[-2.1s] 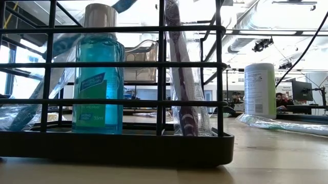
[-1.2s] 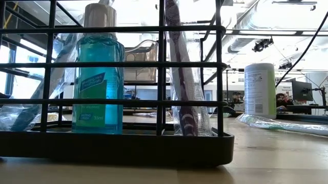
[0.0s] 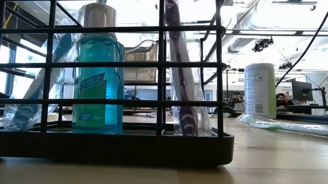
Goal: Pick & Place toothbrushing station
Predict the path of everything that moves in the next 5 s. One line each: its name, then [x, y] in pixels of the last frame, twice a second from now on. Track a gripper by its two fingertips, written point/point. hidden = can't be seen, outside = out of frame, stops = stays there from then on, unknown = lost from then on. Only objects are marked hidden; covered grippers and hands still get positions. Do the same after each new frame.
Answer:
wrapped blue toothbrush: [95, 25] [88, 44] [85, 58] [84, 60] stops

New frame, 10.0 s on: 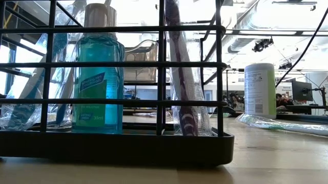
blue mouthwash bottle: [98, 72] [99, 72] [100, 76] stops
blue mouthwash bottle: hidden [151, 3] [155, 4] hidden hidden [150, 2] [142, 5] [140, 9] [140, 12] stops

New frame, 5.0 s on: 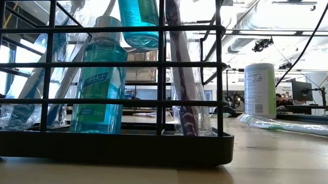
blue mouthwash bottle: [100, 78] [97, 76] [97, 74] [97, 74] [96, 74] [97, 74] [98, 74] [96, 74] stops
blue mouthwash bottle: [139, 14] [128, 14] [137, 12] [137, 12] [127, 12] [129, 7] [133, 1] [129, 4] [130, 7] [135, 14] [133, 23]

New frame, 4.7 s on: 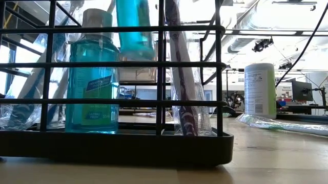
blue mouthwash bottle: [93, 74] [93, 74] [90, 74] [88, 74] [86, 73] stops
blue mouthwash bottle: [134, 18] [132, 27] [135, 35] [138, 43] [143, 61] [148, 73] [151, 73] stops
wrapped purple toothbrush: [183, 67] [183, 67] [185, 67] [187, 67] [188, 67] [191, 68] stops
black robot gripper: outside outside outside [120, 28]/[155, 20] [121, 31]/[156, 19] [124, 32]/[160, 14] [128, 28]/[166, 8] outside outside outside outside

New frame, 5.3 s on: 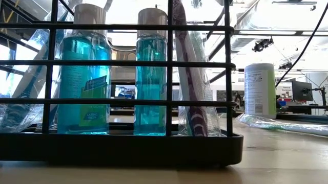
wrapped teal toothbrush: [40, 65] [40, 65] [40, 65] [40, 65] [40, 65] [40, 65] [44, 68] [48, 70] stops

